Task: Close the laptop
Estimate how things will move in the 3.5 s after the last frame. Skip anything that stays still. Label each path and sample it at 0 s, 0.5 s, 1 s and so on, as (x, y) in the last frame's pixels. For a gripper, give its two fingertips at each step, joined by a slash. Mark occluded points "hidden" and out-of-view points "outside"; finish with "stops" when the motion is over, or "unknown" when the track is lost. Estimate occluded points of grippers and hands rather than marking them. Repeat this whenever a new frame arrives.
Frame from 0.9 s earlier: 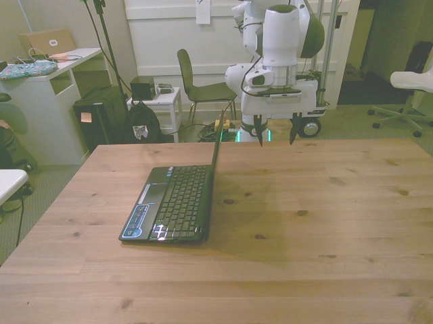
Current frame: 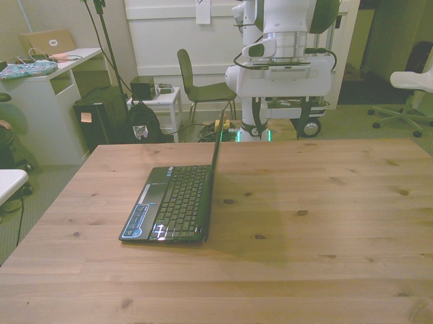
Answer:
black laptop: (181, 198) (181, 198) (181, 198) (179, 195) (178, 193) (175, 193) (172, 200) (170, 204)
gripper: (263, 137)/(297, 137) (250, 140)/(287, 141) (243, 147)/(272, 148) (242, 152)/(254, 152) (223, 147)/(223, 147) (182, 145)/(182, 145) (167, 170)/(167, 170) unknown

